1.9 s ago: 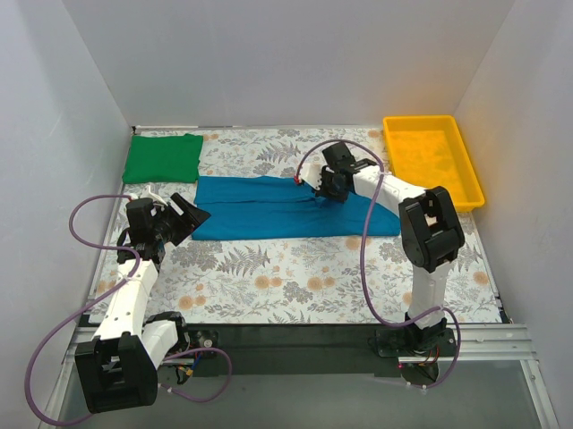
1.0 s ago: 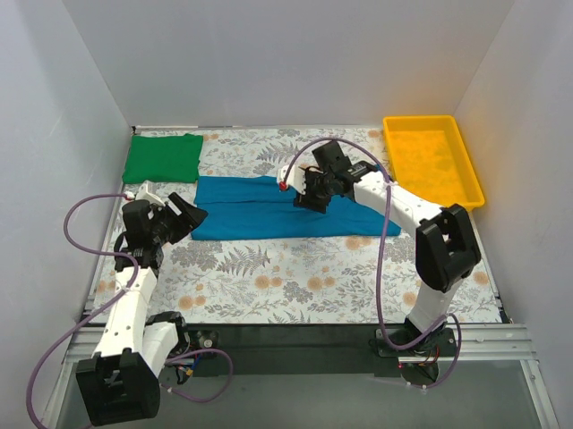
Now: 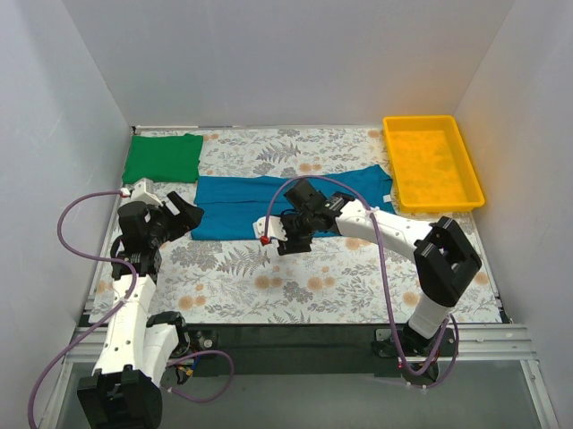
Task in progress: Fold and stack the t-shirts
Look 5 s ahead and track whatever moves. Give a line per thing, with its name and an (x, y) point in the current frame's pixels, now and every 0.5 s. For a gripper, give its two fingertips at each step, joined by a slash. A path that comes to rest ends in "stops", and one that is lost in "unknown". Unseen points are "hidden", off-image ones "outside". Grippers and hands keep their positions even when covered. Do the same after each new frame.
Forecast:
teal t-shirt: (297, 206) (297, 206) (297, 206) (297, 206) (297, 210) (291, 226) (286, 238) (284, 242) stops
robot's left gripper: (182, 220)/(202, 209) (169, 222)/(190, 209) (165, 223)/(186, 209) (165, 223)/(186, 208) (166, 222)/(188, 208) (168, 222)/(189, 208) (169, 221)/(191, 208) (177, 217)/(197, 206) (187, 217)/(207, 207) (210, 220)/(226, 212) (250, 204)/(266, 202)
robot's right gripper: (288, 252)/(283, 234) (264, 252)/(259, 234) (250, 245)/(247, 229) (249, 237)/(249, 237) (250, 247)/(250, 247) (247, 272)/(247, 272) (246, 286)/(246, 286) (251, 292)/(251, 292) (264, 293)/(255, 280) (316, 236)/(316, 215) (358, 217)/(369, 195)

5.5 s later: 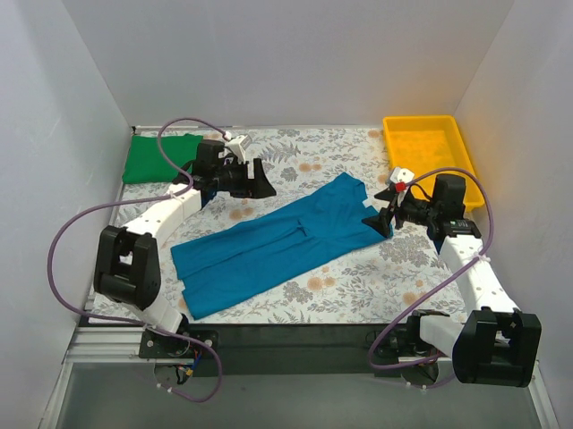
teal t-shirt: (282, 245) (282, 245) (282, 245) (282, 244) (277, 239) (260, 229) (253, 225) (253, 225) (253, 225) (253, 225) (263, 230)
robot's left gripper: (258, 192)/(276, 193) (271, 190)/(287, 191) (296, 197)/(310, 199) (308, 201)/(313, 201) (302, 190)/(303, 190) (248, 173)/(259, 168) (188, 158)/(218, 150) (174, 210)/(205, 202) (157, 208)/(189, 196) (153, 210)/(185, 197) (160, 208)/(192, 198)
robot's right gripper: (361, 219)/(374, 196) (362, 219)/(374, 196) (362, 218)/(375, 195) (363, 218)/(375, 195) (363, 218)/(376, 195) (363, 219)/(376, 196) (319, 272)/(312, 244) (282, 291)/(266, 271) (263, 289)/(249, 270) (248, 288)/(240, 279) (267, 293)/(267, 293)

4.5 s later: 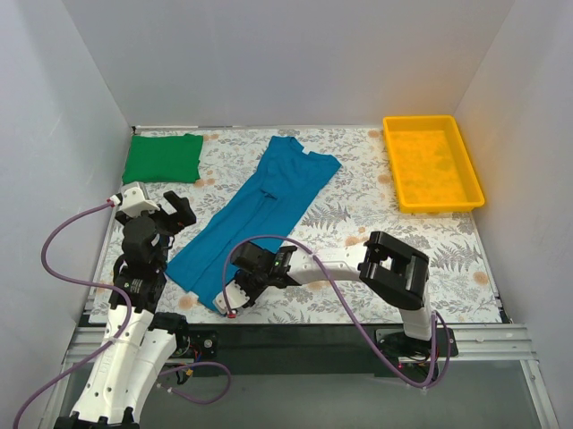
teal t-shirt: (253, 225) (263, 231) (278, 238) (278, 238) (278, 238) (266, 225) stops
robot's left gripper: (153, 210)/(185, 197) (163, 208)/(194, 198) (224, 205)/(245, 198) (249, 185)/(262, 180) (259, 182)/(261, 181) (238, 174)/(242, 172) (200, 181)/(222, 169) (206, 245)/(220, 224) (211, 246)/(226, 231) stops
robot's right gripper: (248, 288)/(241, 280) (271, 294)/(271, 294) (337, 297)/(327, 284) (347, 225)/(353, 211) (344, 217)/(351, 206) (333, 208)/(340, 202) (302, 255)/(300, 239) (291, 309)/(280, 290) (316, 226)/(325, 213) (303, 232)/(313, 231) (295, 237)/(304, 235)

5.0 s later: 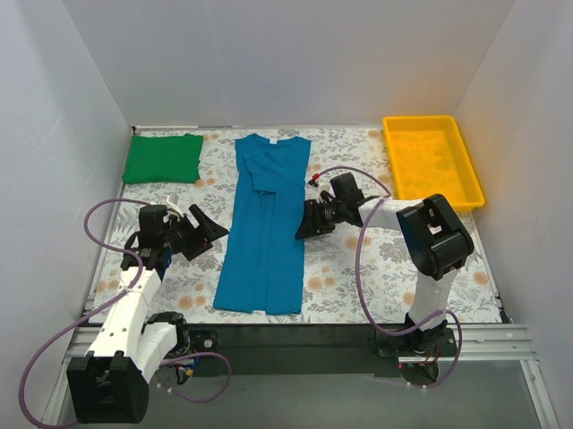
teal t-shirt: (266, 224) (266, 224) (271, 224) (290, 223) (303, 223) (303, 223) (303, 223) (303, 223) (301, 222) (298, 221) (297, 220)
robot's left gripper: (212, 244)/(227, 230) (212, 244)/(227, 230) (212, 244)/(227, 230) (218, 240)/(233, 229) (270, 236)/(287, 244) (294, 289)/(301, 309) (300, 295)/(306, 313) (302, 298)/(306, 310) (301, 297)/(301, 299) (297, 300)/(298, 303) (295, 301)/(296, 303)
robot's right gripper: (295, 237)/(304, 235) (295, 237)/(302, 236) (301, 237)/(301, 237) (331, 226)/(331, 226) (345, 225)/(353, 221) (353, 233)/(359, 204) (352, 251)/(353, 226) (353, 251)/(355, 227) (361, 279)/(356, 254) (353, 300)/(345, 285) (345, 292)/(344, 290)

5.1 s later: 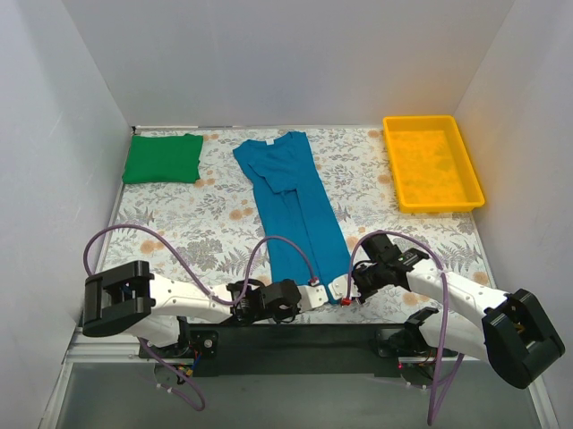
teal t-shirt: (296, 220) (293, 211) (290, 199) (289, 193) (288, 189) (288, 188) stops
robot's left gripper: (295, 301)/(295, 303) (296, 287)/(297, 289) (281, 231)/(283, 233) (276, 208)/(277, 210) (274, 201)/(275, 203) (272, 196)/(274, 197) (272, 190)/(273, 191) (270, 189)/(272, 190) (255, 166)/(273, 178) (274, 228)/(280, 250) (276, 230)/(281, 250)
robot's right gripper: (345, 291)/(345, 290) (338, 273)/(338, 273) (326, 218)/(326, 218) (318, 202)/(318, 202) (316, 191)/(316, 191) (314, 186)/(314, 186) (314, 183)/(314, 183) (313, 182)/(313, 182) (311, 174)/(321, 159) (336, 230)/(332, 209) (332, 233)/(327, 215)

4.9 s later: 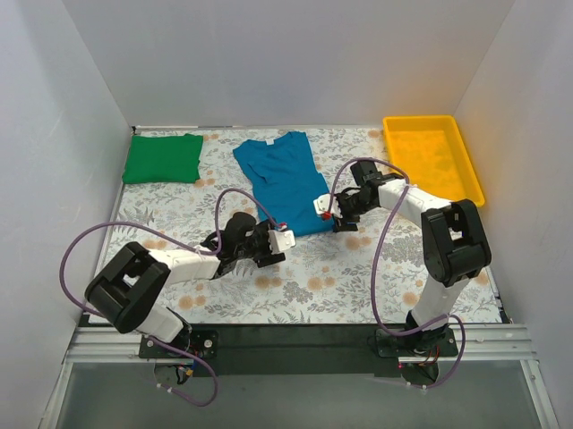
teal t-shirt: (286, 185) (286, 185) (286, 186) (299, 242) (296, 233) (291, 221) (286, 216) (283, 215) (281, 214) (285, 213) (291, 209)
robot's left gripper: (275, 233)/(281, 253) (276, 228)/(279, 240) (278, 236)/(279, 238) (300, 307)/(300, 310) (283, 264)/(284, 266) (255, 210)/(257, 211) (251, 203)/(253, 204) (216, 198)/(241, 202) (235, 244)/(256, 229) (248, 228)/(262, 209) (257, 216)/(262, 211)
robot's right gripper: (333, 232)/(327, 213) (332, 230)/(328, 218) (331, 225)/(331, 225) (361, 283)/(361, 283) (338, 230)/(338, 230) (306, 181)/(306, 181) (297, 177)/(297, 177) (290, 180)/(306, 161) (321, 219)/(329, 200) (335, 221)/(341, 204) (341, 217)/(347, 201)

